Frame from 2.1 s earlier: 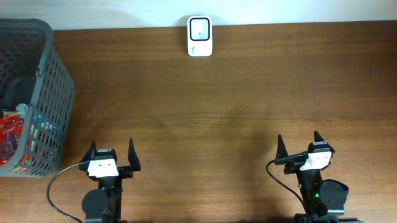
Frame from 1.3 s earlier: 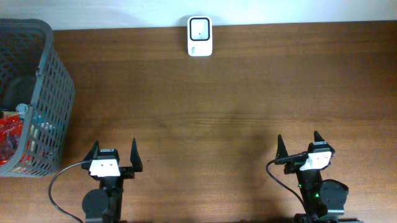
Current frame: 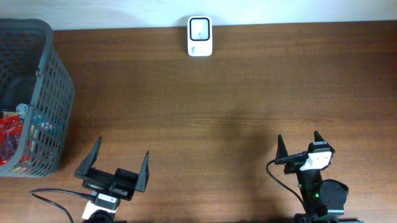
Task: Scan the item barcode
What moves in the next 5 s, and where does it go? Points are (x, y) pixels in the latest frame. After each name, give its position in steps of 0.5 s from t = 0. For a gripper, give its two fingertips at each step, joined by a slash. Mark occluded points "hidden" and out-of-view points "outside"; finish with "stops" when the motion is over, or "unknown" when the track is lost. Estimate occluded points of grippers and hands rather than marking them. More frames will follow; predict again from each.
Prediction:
blue mouthwash bottle: (36, 121) (36, 121) hidden (36, 121) (36, 121) (36, 121) (36, 120) (34, 117) (28, 106) (16, 43) (143, 32)
robot's left gripper: (101, 137)/(145, 151) (117, 79)/(154, 102) (95, 54)/(129, 49) outside outside/(11, 77) (13, 120)/(31, 91) (29, 132)/(47, 106) (34, 122)/(42, 108) (28, 112)/(33, 102) outside (152, 33)/(164, 27)

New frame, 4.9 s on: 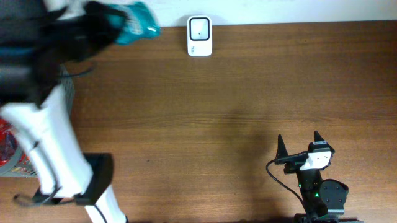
blue mouthwash bottle: (130, 24) (192, 64) (243, 97) (247, 95) stops
robot's left gripper: (118, 24)/(128, 16) (223, 71)/(235, 70) (242, 94)/(252, 95) (239, 90)/(263, 93) (245, 69)/(275, 71) (108, 26)/(143, 12) outside outside/(22, 116) (11, 147)/(36, 132) (11, 143)/(15, 141) outside

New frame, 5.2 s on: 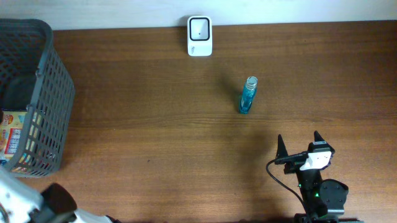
red candy packet: hidden (142, 35) (176, 71) (195, 98) (198, 96) (202, 93) stops
robot's left gripper: outside (142, 30)/(144, 29) (188, 84)/(190, 84) (189, 87)/(208, 85) (194, 82)/(194, 82) (207, 88)/(207, 88) (203, 84)/(203, 84) (213, 98)/(213, 98) (202, 83)/(202, 83) (183, 82)/(183, 82) (217, 88)/(217, 88)

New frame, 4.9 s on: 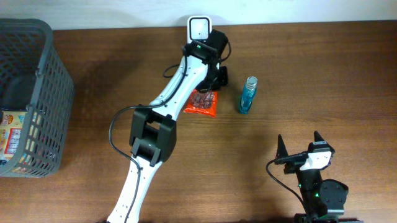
red candy packet: (204, 94) (197, 97) (198, 98) (198, 98) (195, 95) (192, 94) (192, 94) (192, 94) (194, 94) stops
robot's left gripper: (219, 89)/(219, 89) (209, 87)/(209, 87) (198, 80)/(198, 80) (199, 87)/(199, 87) (199, 109)/(199, 109) (189, 102)/(189, 102) (208, 100)/(208, 100) (173, 84)/(173, 84) (180, 102)/(180, 102) (177, 94)/(177, 94) (169, 56)/(188, 55)

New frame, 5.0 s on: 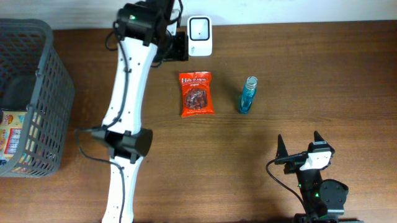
yellow snack bag: (17, 141) (17, 141) (17, 141) (17, 141) (17, 141) (17, 141) (17, 141) (17, 112) (16, 84) (15, 56) (73, 78)
robot's left gripper: (169, 56)/(188, 55) (159, 70)/(191, 70) (86, 34)/(122, 25) outside outside/(16, 88) (12, 120)/(44, 108) (23, 129)/(52, 117) (21, 133)/(38, 128) (6, 99)/(6, 99) outside (119, 12)/(119, 12)

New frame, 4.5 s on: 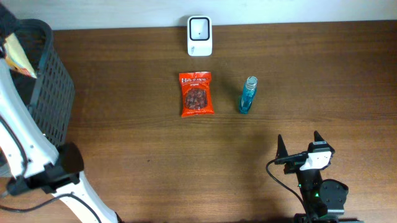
yellow snack bag: (15, 56) (73, 78) (132, 100) (167, 113) stops
small red and silver packet: hidden hidden hidden (45, 147) (45, 147) (45, 147) (45, 147) (45, 147) (46, 147) (45, 144) (104, 111)
robot's left gripper: outside (119, 12)/(119, 12) (163, 81)/(163, 81) (177, 91)/(196, 94) (87, 30)/(125, 22) outside (12, 132)/(35, 114) (31, 159)/(58, 140) (46, 161)/(62, 151) (44, 145)/(45, 144) outside

